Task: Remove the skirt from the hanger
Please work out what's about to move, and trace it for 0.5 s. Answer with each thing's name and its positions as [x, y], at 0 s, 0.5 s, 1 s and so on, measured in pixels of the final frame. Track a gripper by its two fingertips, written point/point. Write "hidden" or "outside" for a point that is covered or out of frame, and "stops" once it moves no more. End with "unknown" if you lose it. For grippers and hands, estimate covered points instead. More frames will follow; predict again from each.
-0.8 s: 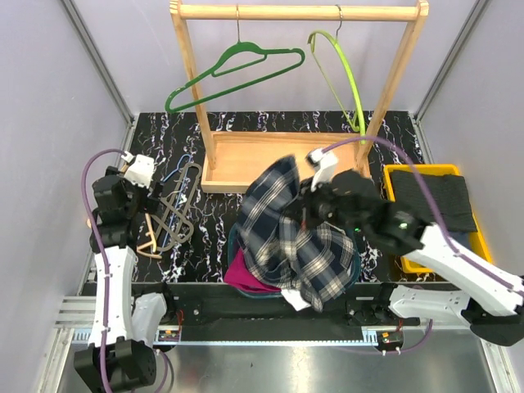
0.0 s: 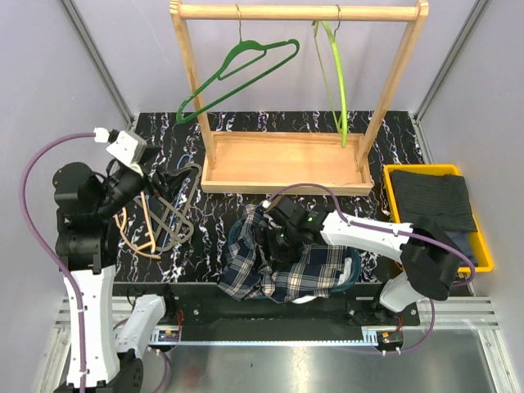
robot's right gripper: [256, 271]/[275, 270] [266, 247]/[295, 242]

